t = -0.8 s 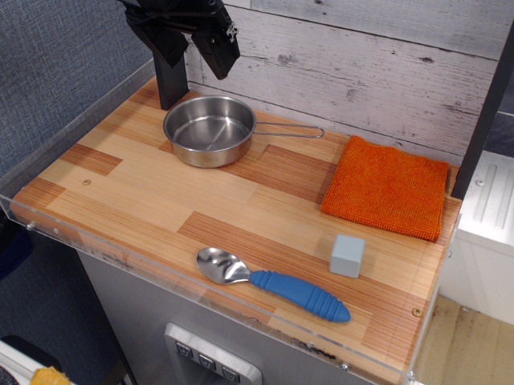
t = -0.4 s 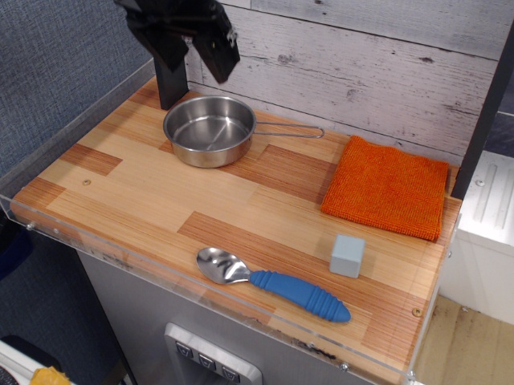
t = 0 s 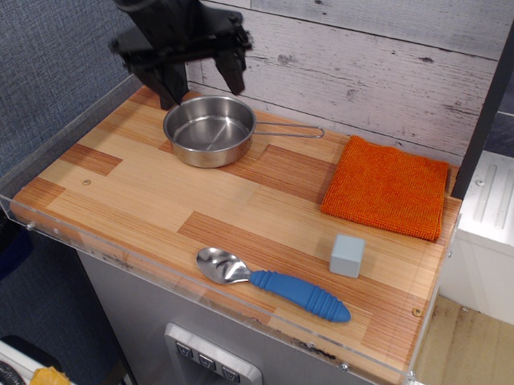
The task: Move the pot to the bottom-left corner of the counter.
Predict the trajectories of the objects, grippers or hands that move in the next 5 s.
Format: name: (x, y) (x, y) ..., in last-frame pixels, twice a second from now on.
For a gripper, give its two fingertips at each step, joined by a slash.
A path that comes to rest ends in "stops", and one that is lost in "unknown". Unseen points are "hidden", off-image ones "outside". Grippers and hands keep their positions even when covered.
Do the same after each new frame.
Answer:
small steel pot with wire handle: (212, 132) (212, 132) (212, 132) (212, 132) (213, 130) (216, 127) (221, 126) (229, 134) (220, 119) (181, 109) (119, 121)
black robot gripper: (176, 104)/(238, 94) (169, 130)/(221, 97) (178, 155)/(210, 106) (182, 156)/(208, 111) (187, 157)/(208, 121) (194, 157)/(209, 136) (200, 156)/(206, 147) (203, 160)/(210, 151) (190, 141)/(198, 133) (143, 132)/(153, 124) (71, 148)/(81, 138)

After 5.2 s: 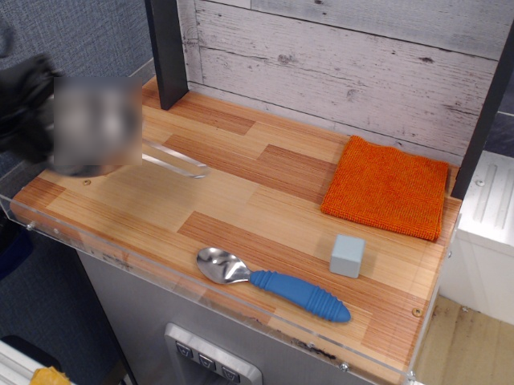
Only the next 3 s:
small steel pot with wire handle: (91, 134) (67, 156) (73, 171) (95, 176) (97, 180) stops
black robot gripper: (39, 163)/(49, 153) (21, 184)/(32, 174) (31, 196)/(42, 185) (55, 206)/(65, 194) (59, 220)/(76, 200) (57, 198)/(84, 167) (55, 176)/(92, 134)

